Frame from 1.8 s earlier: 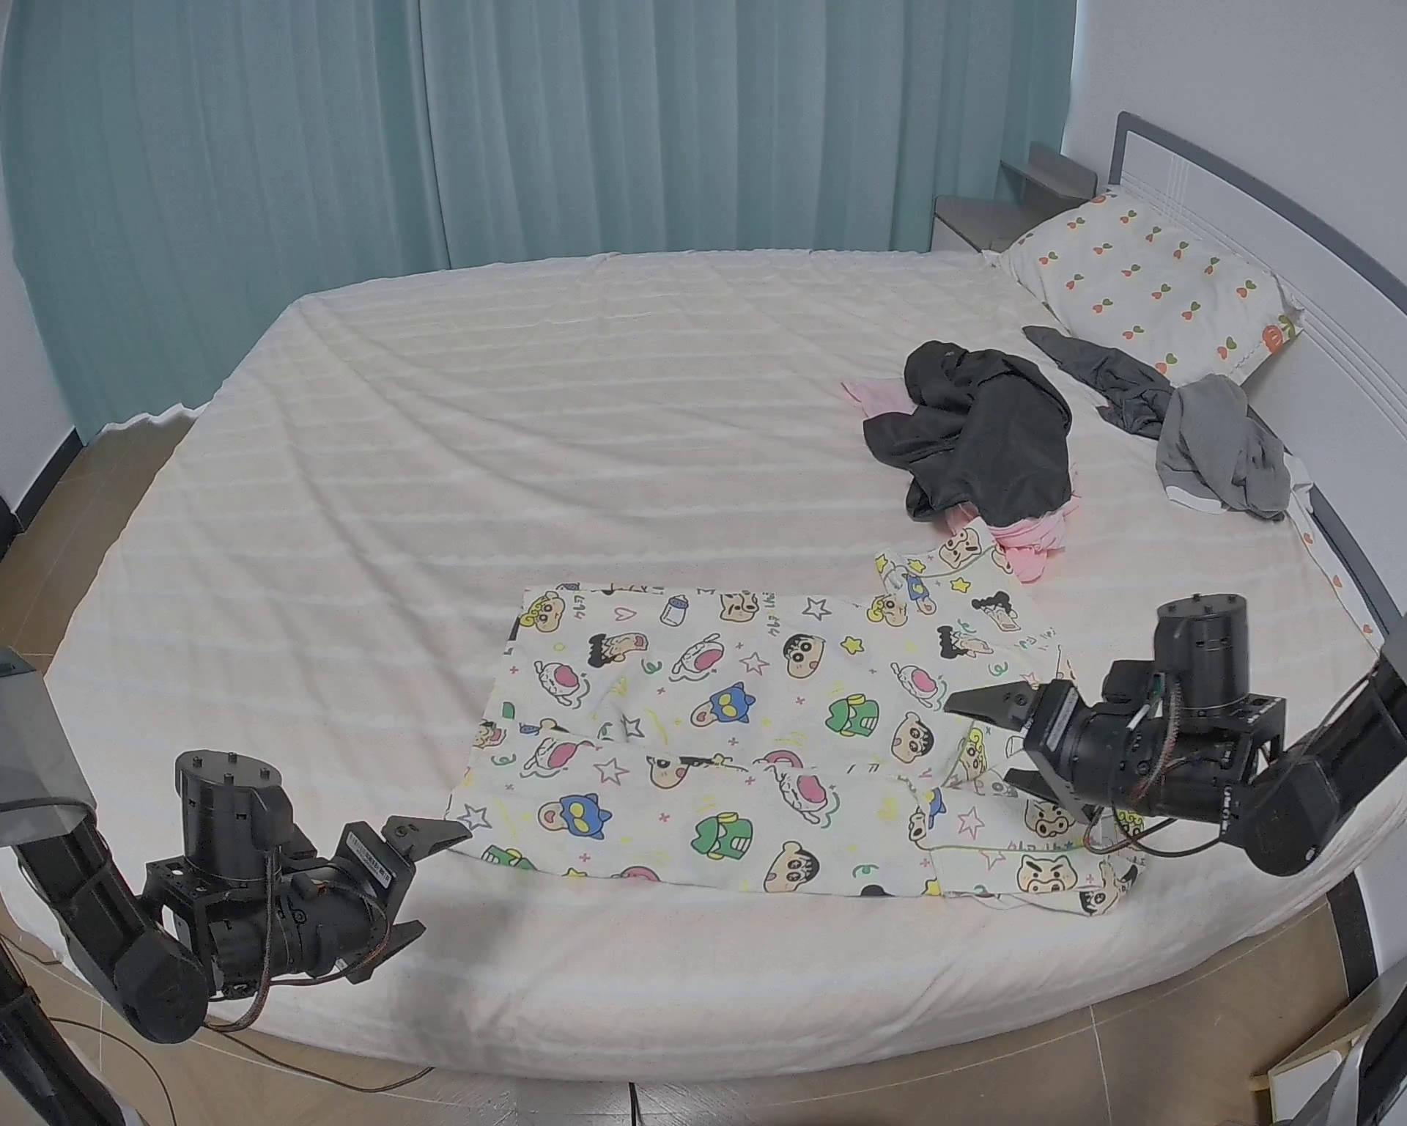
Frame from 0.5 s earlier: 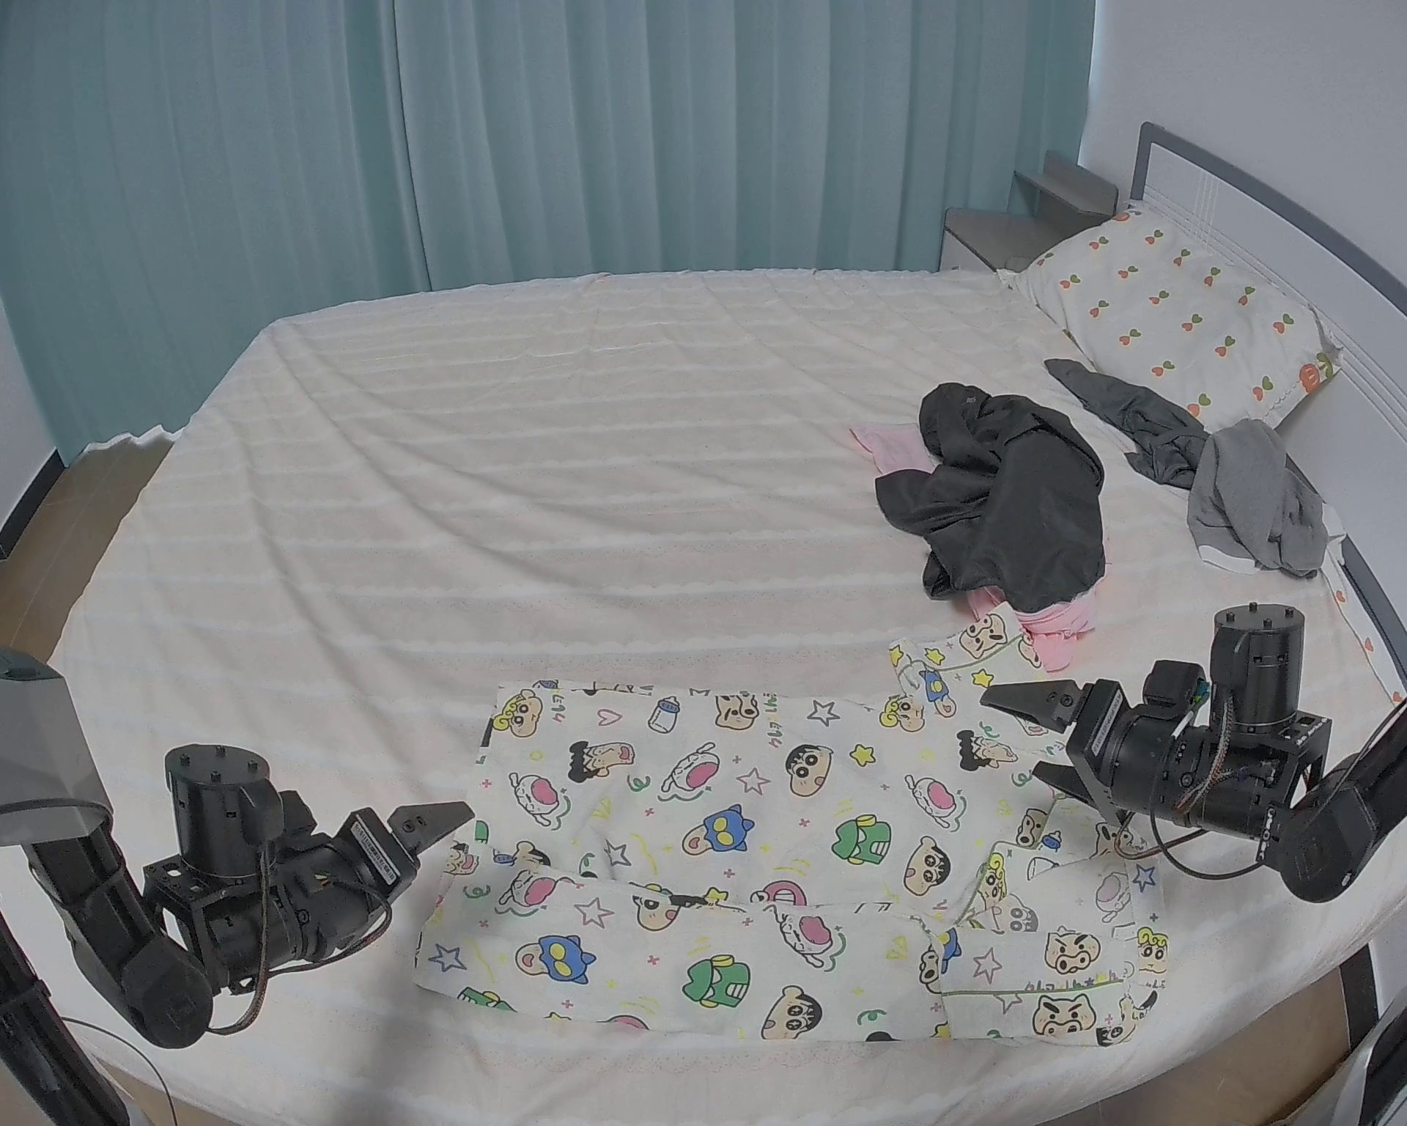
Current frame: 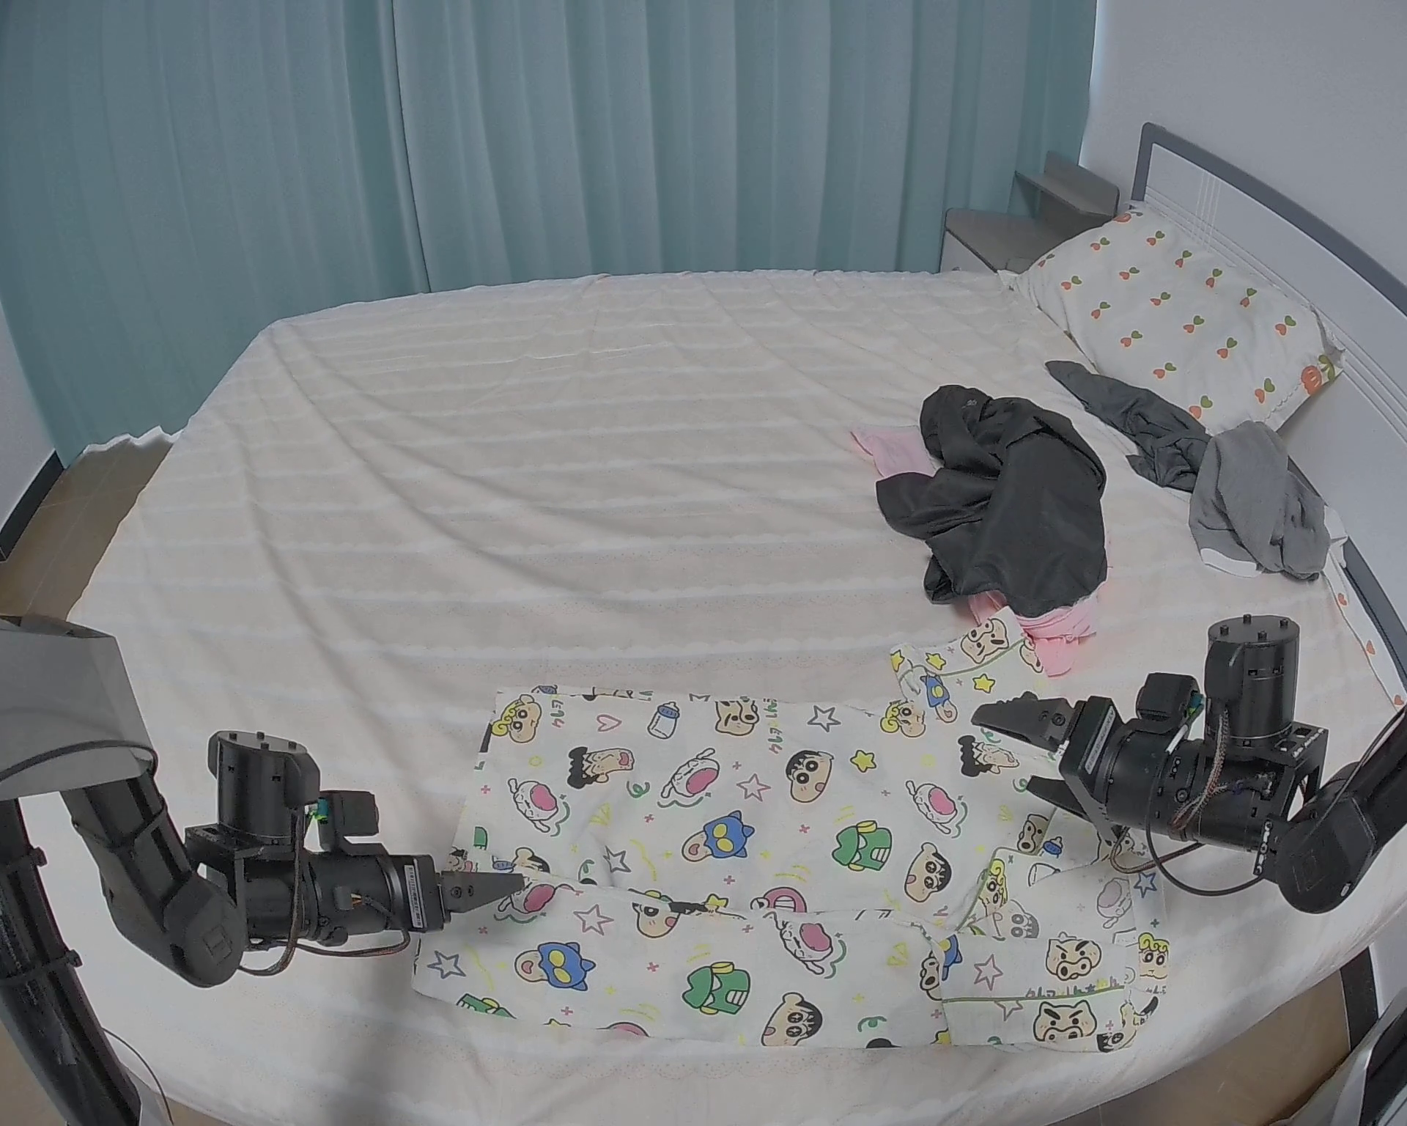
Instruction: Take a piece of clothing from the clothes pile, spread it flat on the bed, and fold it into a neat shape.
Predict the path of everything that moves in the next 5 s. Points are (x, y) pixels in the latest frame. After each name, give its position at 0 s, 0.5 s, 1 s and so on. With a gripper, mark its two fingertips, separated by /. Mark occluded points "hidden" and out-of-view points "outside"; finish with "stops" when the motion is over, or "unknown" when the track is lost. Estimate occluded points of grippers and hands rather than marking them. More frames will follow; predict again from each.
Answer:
robot's left gripper: (440, 882)/(519, 883) (453, 886)/(525, 883) (471, 893)/(476, 892) (455, 912)/(458, 912) (451, 903)/(454, 903) (445, 901)/(516, 898) (434, 879)/(509, 877) (429, 859)/(504, 859) (454, 867)/(530, 871) (475, 895)/(532, 898) (487, 904)/(490, 904)

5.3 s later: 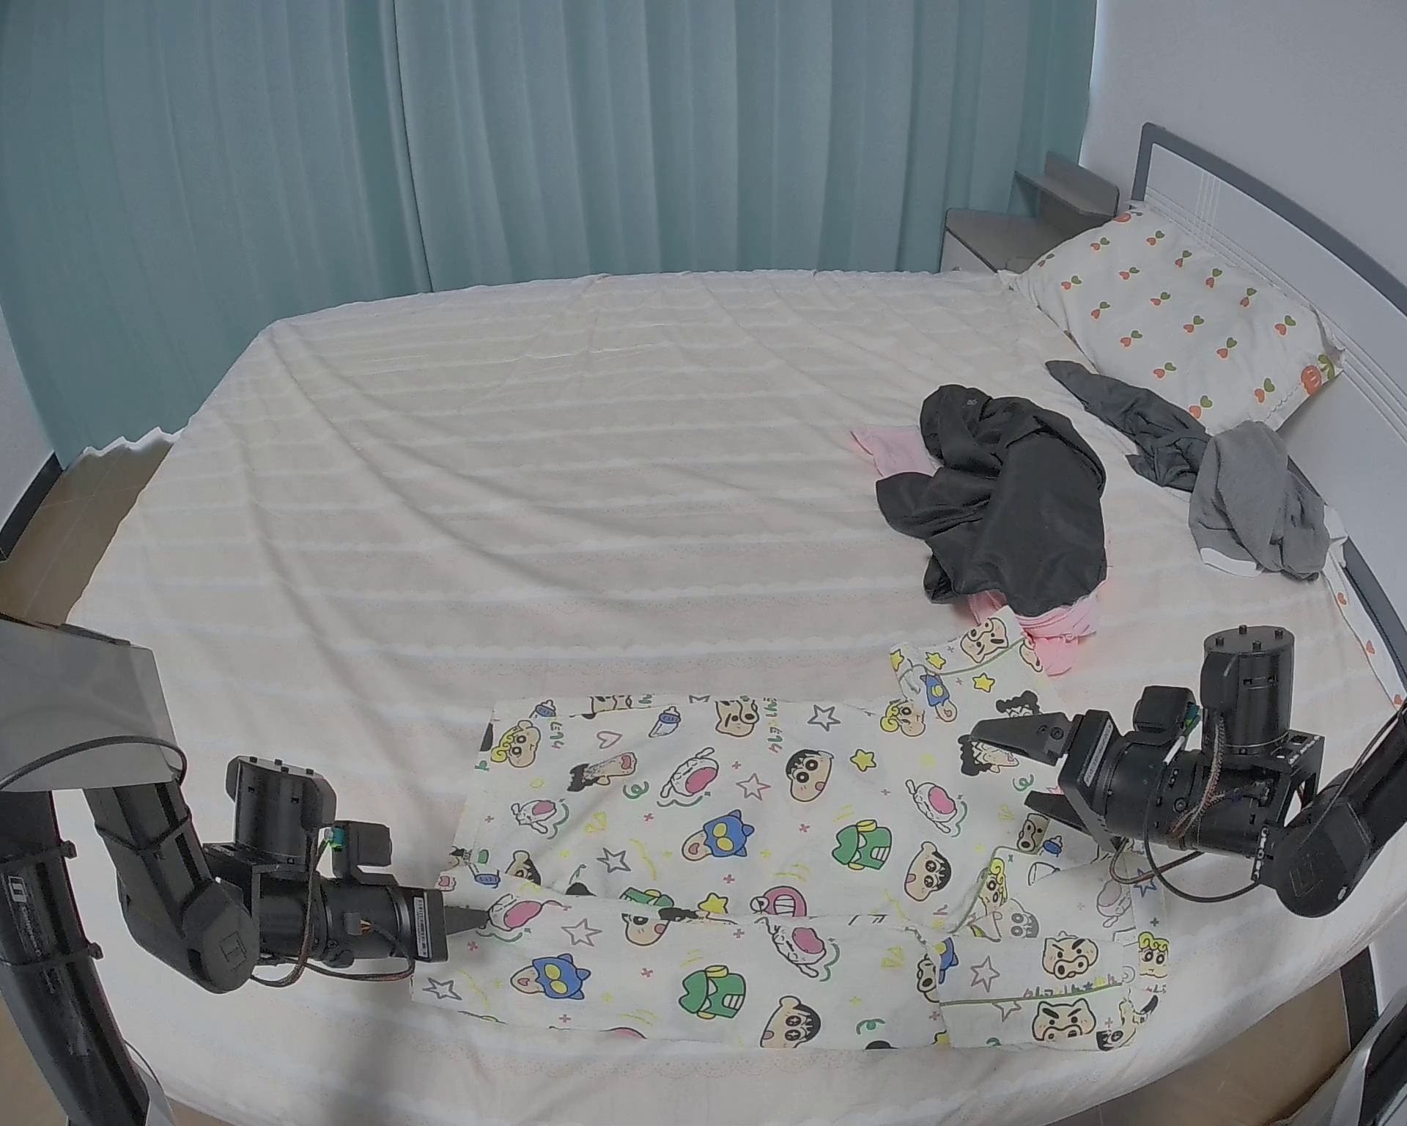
robot's left gripper: (479, 918)/(483, 918) (448, 917)/(504, 922) (461, 928)/(521, 939) (467, 944)/(471, 945) (450, 941)/(457, 942) (419, 834)/(497, 829) (459, 702)/(538, 686) (481, 733)/(563, 728) (528, 752)/(538, 752) (506, 683)/(511, 683) (499, 652)/(504, 652)
robot's right gripper: (977, 733)/(1029, 798) (976, 733)/(1028, 798) (976, 732)/(1029, 797) (976, 732)/(1028, 797) (975, 734)/(1028, 798) (978, 732)/(1031, 795) (975, 737)/(1029, 799) (972, 743)/(1026, 804) (973, 742)/(1027, 803) (978, 745)/(1033, 806) (998, 703)/(1056, 751)

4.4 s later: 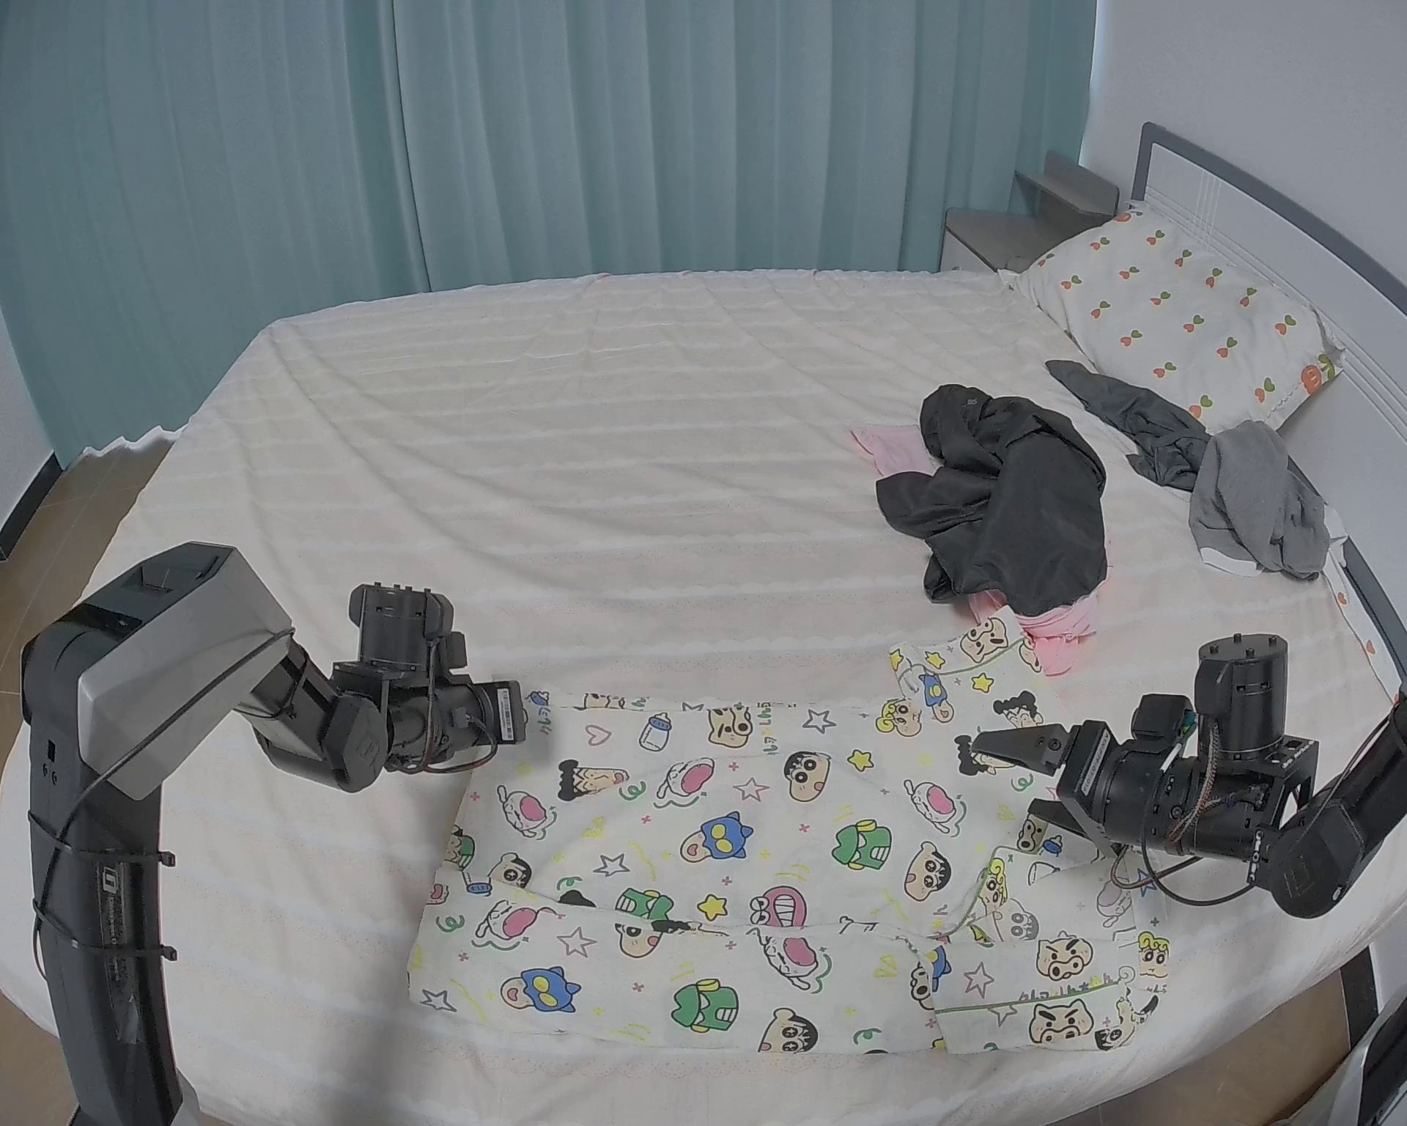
robot's left gripper: (510, 703)/(515, 703) (500, 654)/(505, 653) (503, 655)/(508, 655) (504, 673)/(509, 673) (502, 681)/(507, 680) (496, 682)/(501, 681) (493, 671)/(498, 670) (479, 684)/(563, 665) (499, 704)/(580, 687) (549, 701)/(553, 699) (530, 674)/(535, 673)
robot's right gripper: (977, 745)/(1032, 806) (996, 715)/(1052, 768) (1001, 674)/(1066, 698) (989, 694)/(1044, 703) (997, 699)/(999, 700) (1019, 678)/(1021, 678) (1024, 676)/(1025, 676) (1018, 689)/(1019, 689) (1007, 688)/(1009, 688) (1009, 687)/(1011, 687) (1018, 672)/(1020, 672)

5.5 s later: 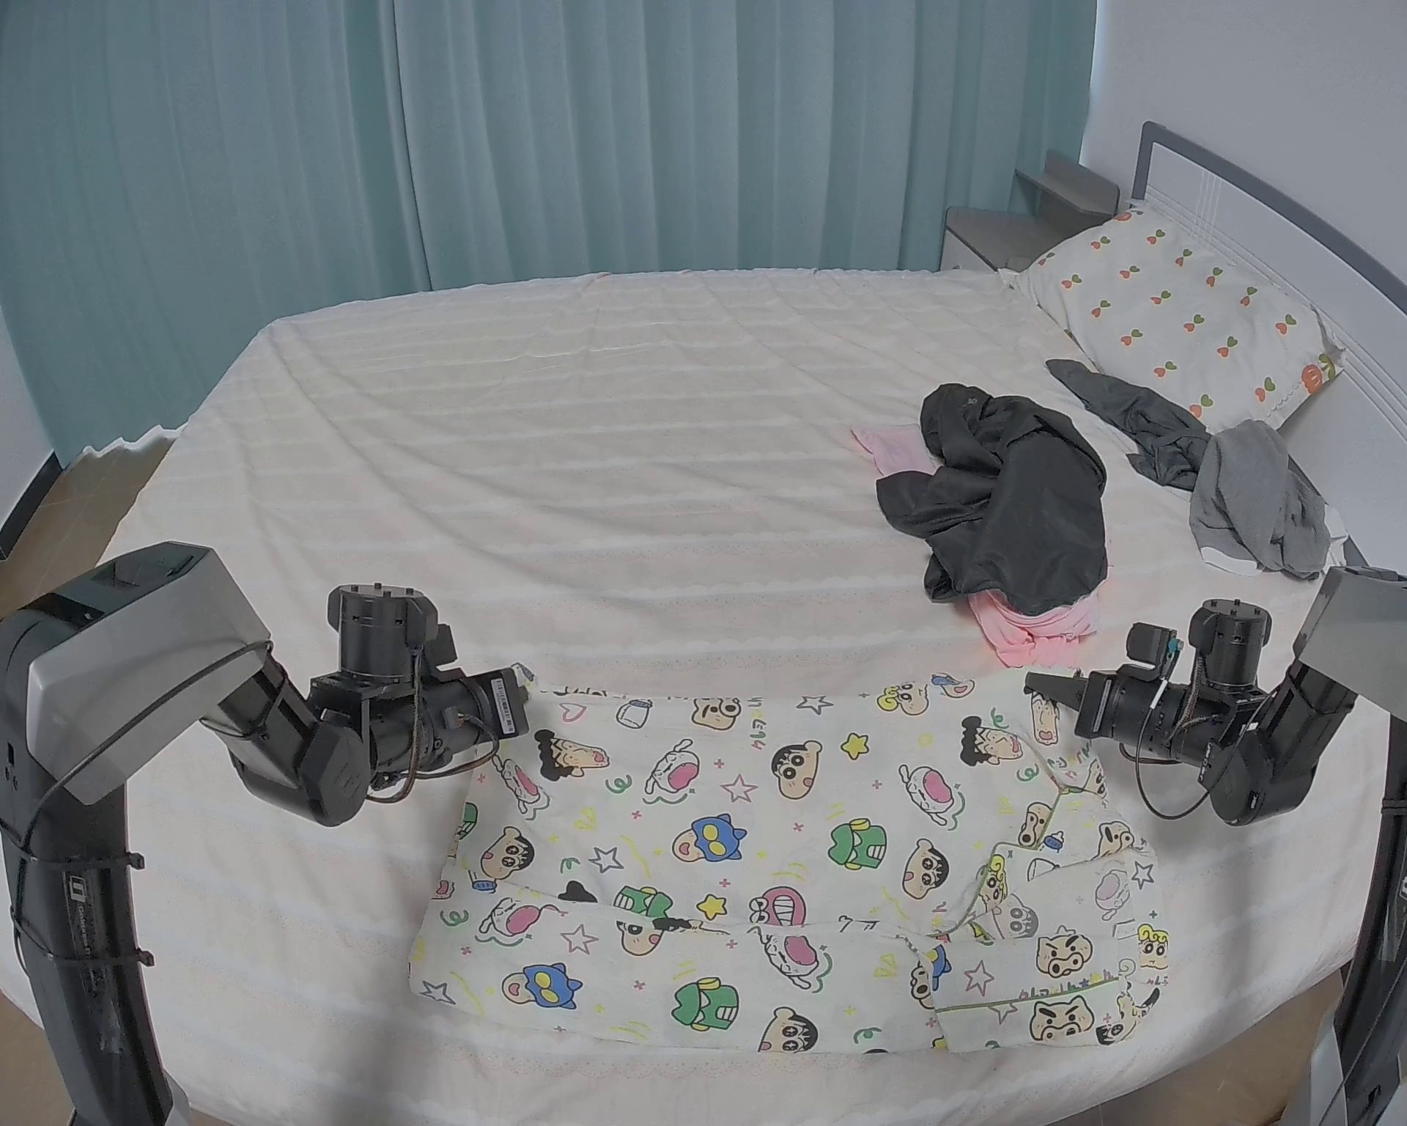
white cartoon-print shirt: (789, 871) (791, 893) (794, 915) stops
robot's left gripper: (516, 698)/(520, 697) (506, 743)/(510, 742) (506, 803)/(511, 803) (475, 854)/(548, 854) (437, 857)/(523, 841) (449, 903)/(508, 851) (453, 922)/(509, 866) (451, 926)/(508, 869) (450, 929)/(508, 872) (457, 935)/(518, 881) (458, 936)/(520, 882)
robot's right gripper: (1032, 680)/(1034, 680) (1040, 743)/(1042, 742) (1045, 825)/(1047, 823) (1021, 897)/(1062, 868) (1062, 876)/(1112, 846) (1092, 799)/(1141, 793) (1040, 780)/(1096, 778) (1063, 788)/(1067, 787) (1072, 830)/(1075, 828) (1088, 875)/(1090, 873) (1085, 883)/(1119, 862)

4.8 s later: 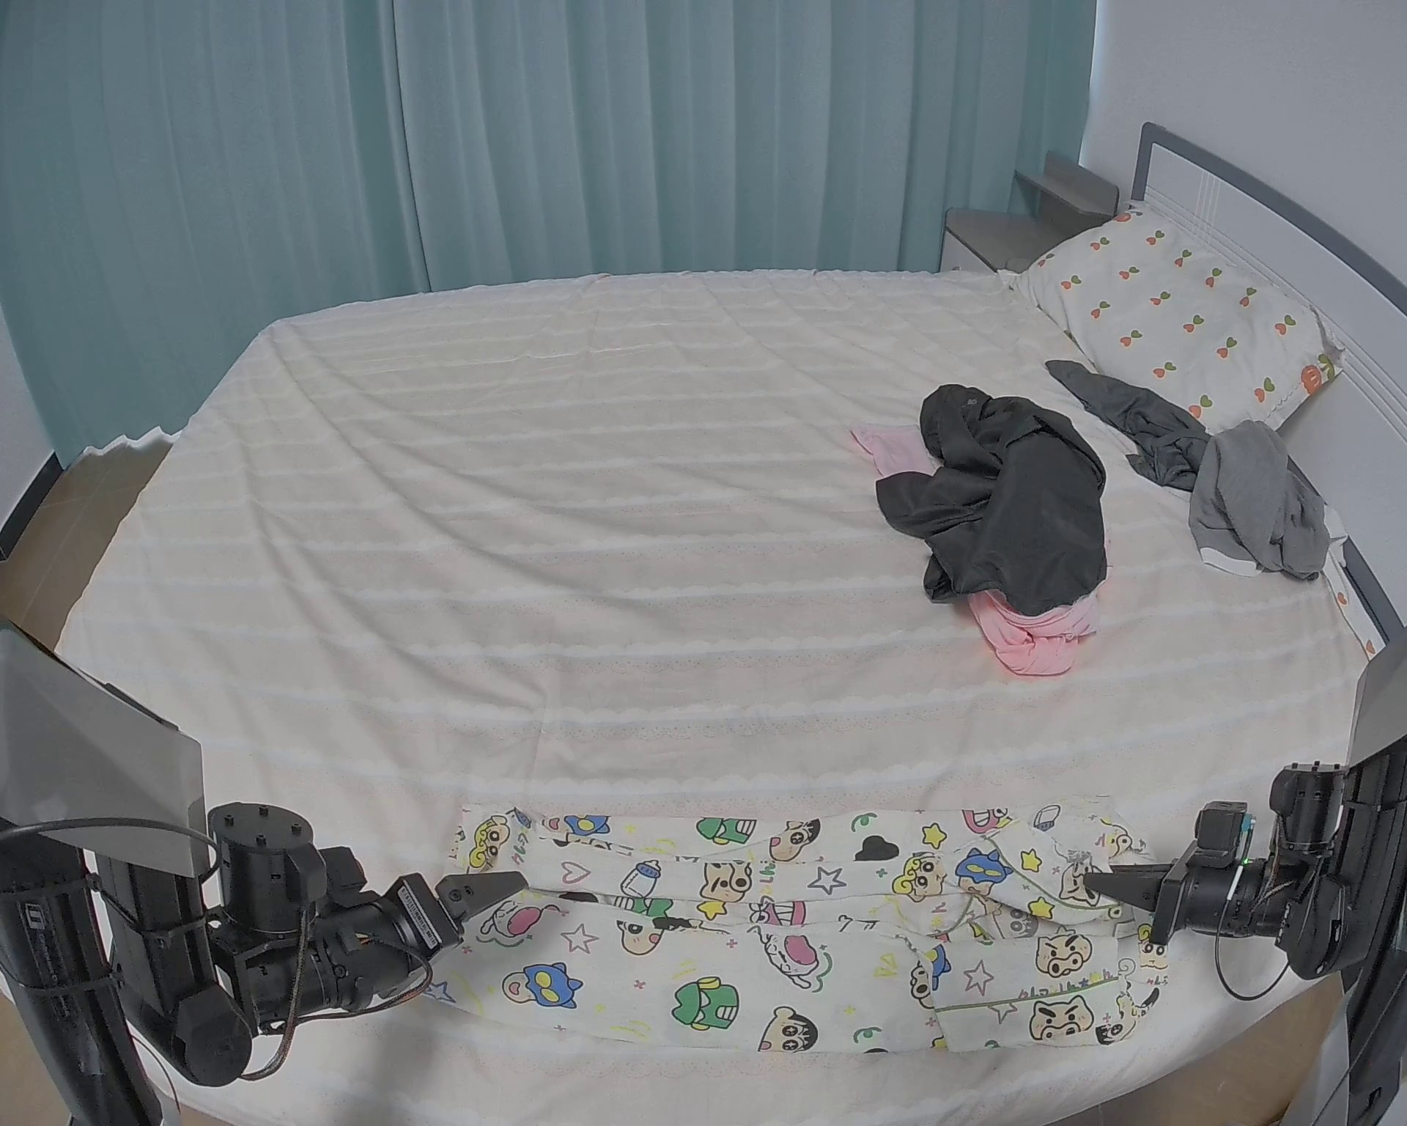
robot's left gripper: (458, 936)/(520, 882) (458, 937)/(520, 882) (465, 940)/(527, 886) (467, 941)/(530, 889) (467, 941)/(530, 888) (467, 941)/(529, 888) (466, 940)/(529, 887) (426, 890)/(488, 831) (425, 853)/(485, 789) (402, 888)/(491, 874) (403, 850)/(497, 841)
robot's right gripper: (1088, 878)/(1093, 874) (1093, 832)/(1139, 801) (1013, 820)/(1057, 790) (981, 845)/(1025, 812) (1001, 843)/(1007, 838) (1001, 822)/(1004, 820) (973, 801)/(976, 798) (963, 801)/(1013, 767) (1078, 745)/(1123, 734) (1085, 774)/(1127, 774) (1074, 800)/(1117, 796)

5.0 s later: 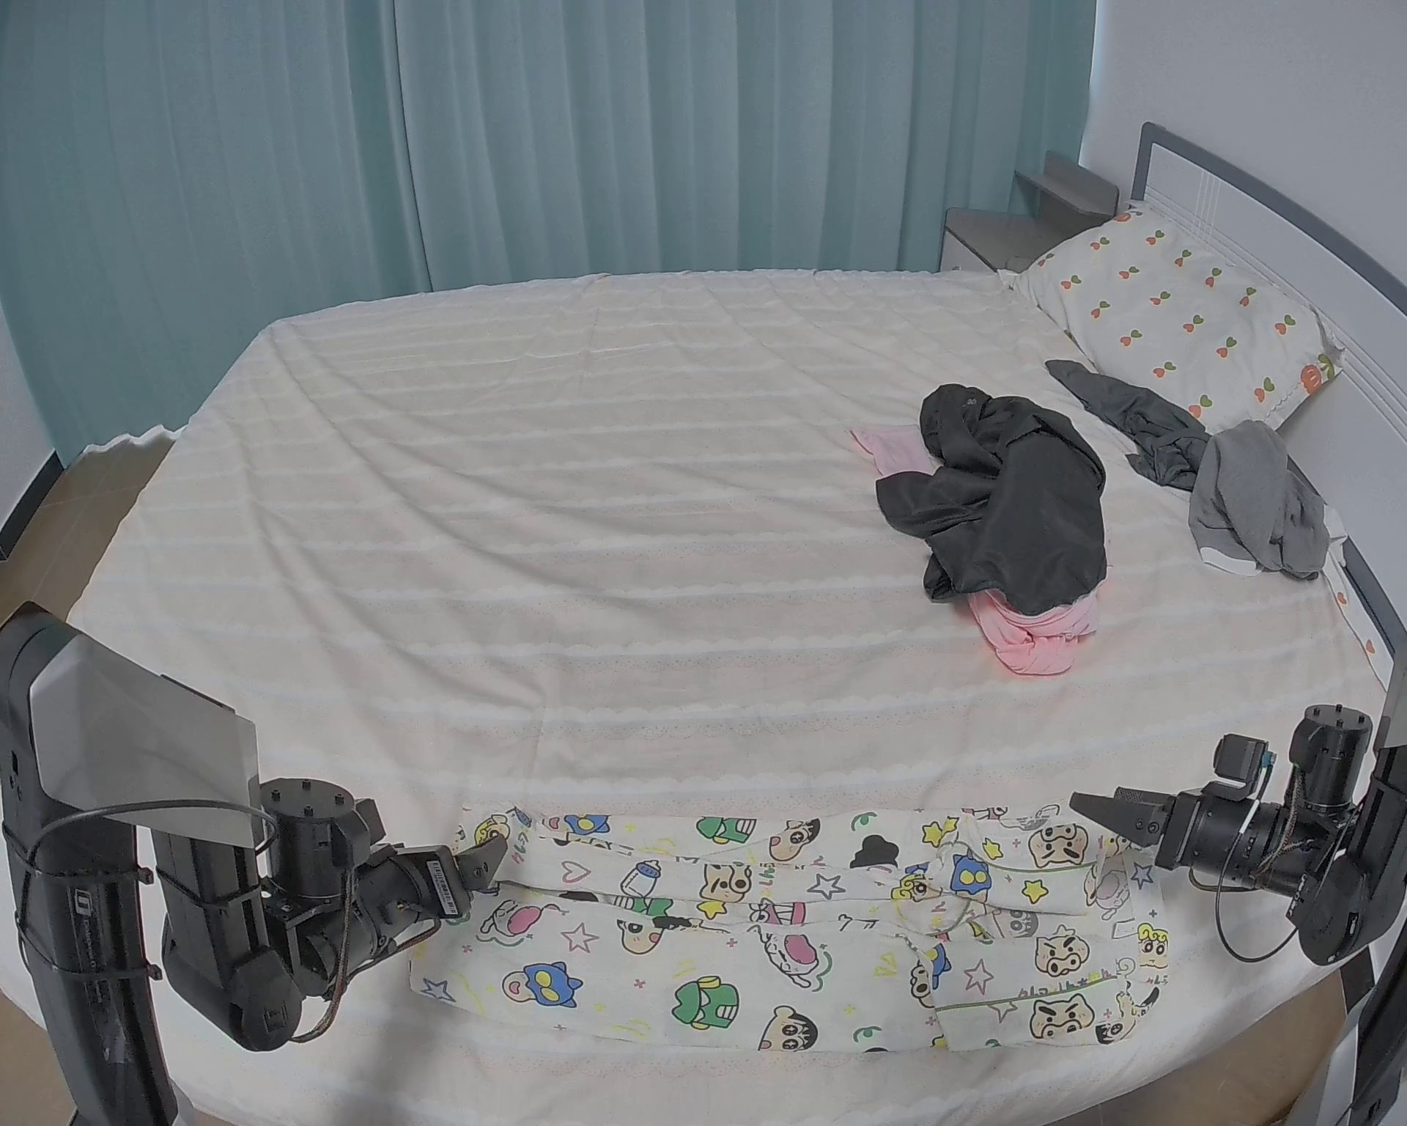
robot's left gripper: (403, 850)/(497, 841) (412, 834)/(481, 826) (445, 826)/(449, 825) (458, 825)/(461, 825) (450, 822)/(454, 822) (440, 821)/(530, 825) (487, 830)/(506, 831) (469, 798)/(473, 799) (453, 761)/(457, 762) (455, 702)/(460, 704) (438, 825)/(443, 827)

